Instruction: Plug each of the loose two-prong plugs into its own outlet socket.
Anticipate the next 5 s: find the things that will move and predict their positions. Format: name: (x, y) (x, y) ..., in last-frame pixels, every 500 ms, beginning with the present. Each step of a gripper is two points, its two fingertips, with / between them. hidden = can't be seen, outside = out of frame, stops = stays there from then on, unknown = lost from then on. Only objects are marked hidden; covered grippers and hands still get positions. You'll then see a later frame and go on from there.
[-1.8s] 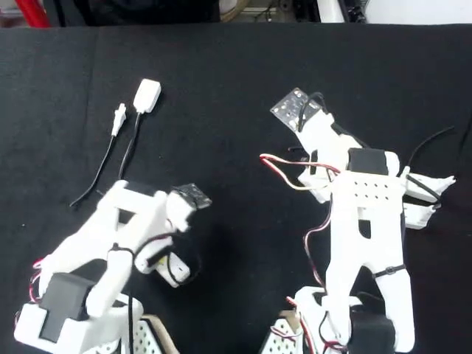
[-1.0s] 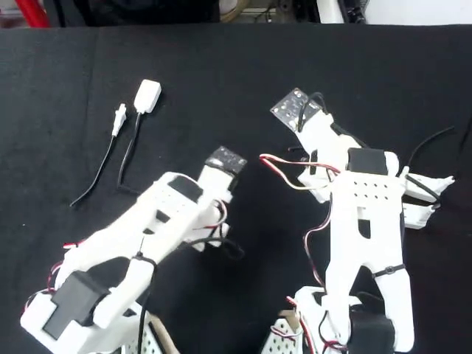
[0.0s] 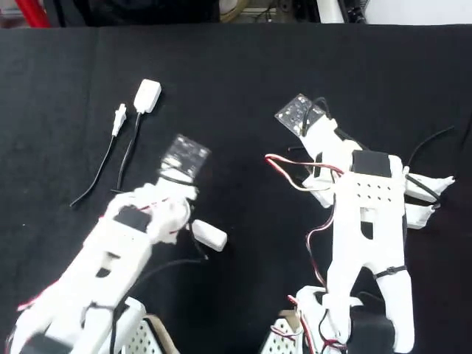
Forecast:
white outlet socket with black cord: (209, 235) (209, 235) (209, 235) hidden hidden (200, 250) stops
left gripper: (184, 220)/(173, 212) (191, 213)/(180, 208) (201, 217)/(191, 212) (217, 256)/(209, 244) (202, 263)/(197, 252) (153, 214)/(145, 212) (135, 214)/(128, 211) stops
right gripper: (326, 190)/(334, 181) (326, 190)/(334, 181) (325, 190)/(333, 182) (321, 190)/(329, 182) (315, 194)/(322, 185) (283, 211)/(289, 201) (260, 234)/(263, 223) (264, 232)/(267, 222) (265, 233)/(269, 222) (261, 237)/(266, 226) (260, 236)/(265, 226)

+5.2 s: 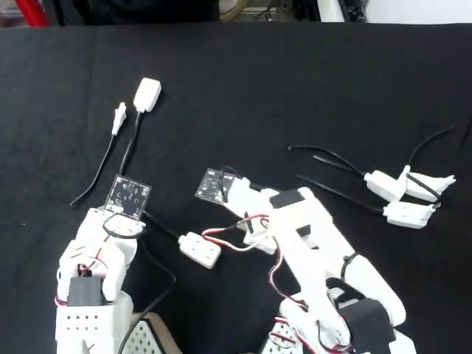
left gripper: (138, 215)/(131, 212) (133, 209)/(125, 207) (127, 187)/(120, 188) (151, 192)/(145, 192) (162, 202)/(154, 198) (165, 195)/(158, 193) (171, 196)/(164, 195) (174, 208)/(167, 205) (141, 213)/(133, 210) (126, 219)/(119, 216) (147, 226)/(140, 223)
right gripper: (260, 236)/(265, 226) (240, 229)/(245, 219) (203, 242)/(209, 232) (204, 239)/(210, 229) (202, 242)/(209, 232) (202, 246)/(208, 236) (202, 248)/(209, 239) (203, 249)/(210, 239) (202, 247)/(209, 237) (206, 242)/(213, 233) (283, 209)/(292, 203)

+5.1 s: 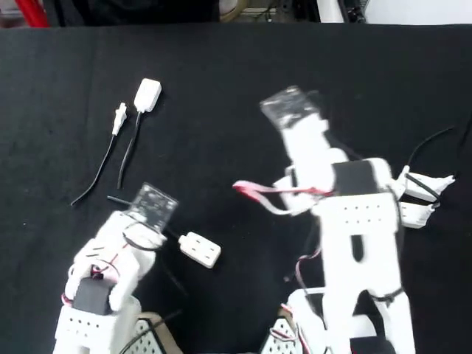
left gripper: (153, 228)/(146, 224) (186, 224)/(178, 219) (175, 230)/(166, 223) (188, 256)/(183, 244) (189, 274)/(197, 248) (178, 273)/(196, 239) (180, 267)/(199, 235) (190, 260)/(205, 232) (201, 257)/(210, 231) (212, 255)/(215, 230) (233, 244)/(225, 223)
right gripper: (302, 201)/(312, 196) (326, 194)/(337, 191) (324, 196)/(334, 192) (323, 196)/(333, 192) (323, 196)/(333, 192) (323, 193)/(334, 190) (321, 191)/(332, 187) stops

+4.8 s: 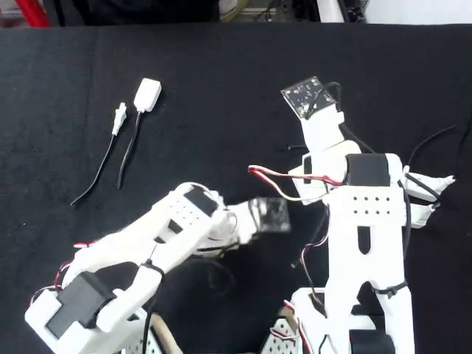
white outlet socket with black cord: hidden (237, 237) (238, 236) (238, 235) (238, 235) (238, 235) (239, 236) (243, 238) (248, 241) stops
left gripper: (219, 253)/(218, 229) (240, 249)/(231, 224) (248, 250)/(235, 224) (236, 233)/(216, 210) (207, 211)/(180, 194) (161, 206)/(130, 197) (151, 209)/(119, 200) (151, 209)/(119, 201) stops
right gripper: (318, 192)/(328, 187) (317, 195)/(328, 191) (319, 197)/(329, 193) (312, 201)/(323, 196) (296, 208)/(307, 203) (266, 218)/(277, 213) (253, 222)/(264, 217) (255, 224)/(266, 219) (259, 225)/(269, 220) (258, 229)/(268, 224) (258, 229)/(268, 224)

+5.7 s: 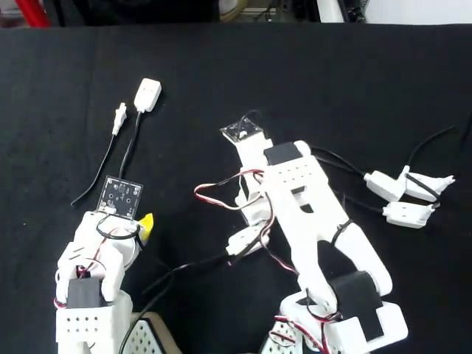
white outlet socket with black cord: (248, 240) (246, 244) (248, 243) (256, 237) (268, 229) (280, 221) (286, 220) (292, 220) hidden hidden (395, 236)
left gripper: (152, 214)/(122, 204) (152, 214)/(122, 204) (152, 214)/(122, 204) (152, 214)/(122, 204) (152, 214)/(123, 204) (152, 215)/(123, 204) (151, 215)/(122, 204) (149, 215)/(121, 204) (119, 200)/(83, 197) (113, 160)/(70, 162) (158, 116)/(120, 109)
right gripper: (258, 229)/(268, 224) (254, 234)/(265, 229) (256, 234)/(266, 229) (262, 229)/(273, 224) (269, 223)/(279, 218) (276, 217)/(286, 212) (282, 218)/(292, 213) (288, 219)/(298, 215) (356, 209)/(367, 210) (394, 212)/(404, 217) (367, 176)/(378, 177)

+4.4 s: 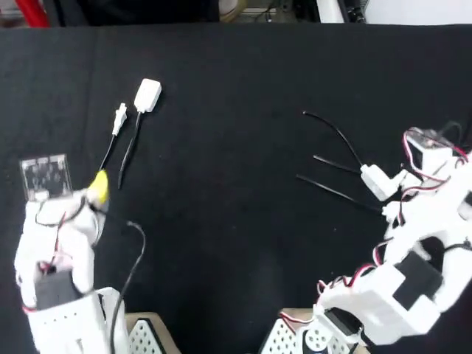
white outlet socket with black cord: (147, 95) (147, 95) hidden hidden hidden hidden hidden hidden hidden hidden (181, 237)
left gripper: (103, 170)/(58, 175) (157, 119)/(118, 111) (161, 105)/(127, 100) (164, 94)/(135, 91) (164, 105)/(138, 99) (170, 124)/(148, 117) (181, 136)/(159, 131) (188, 175)/(169, 164) (179, 256)/(174, 233) (180, 255)/(174, 226) (181, 255)/(174, 221)
right gripper: (400, 220)/(409, 226) (373, 181)/(384, 183) (340, 155)/(354, 155) (313, 136)/(329, 135) (307, 141)/(323, 140) (302, 145)/(319, 143) (300, 148)/(317, 147) stops

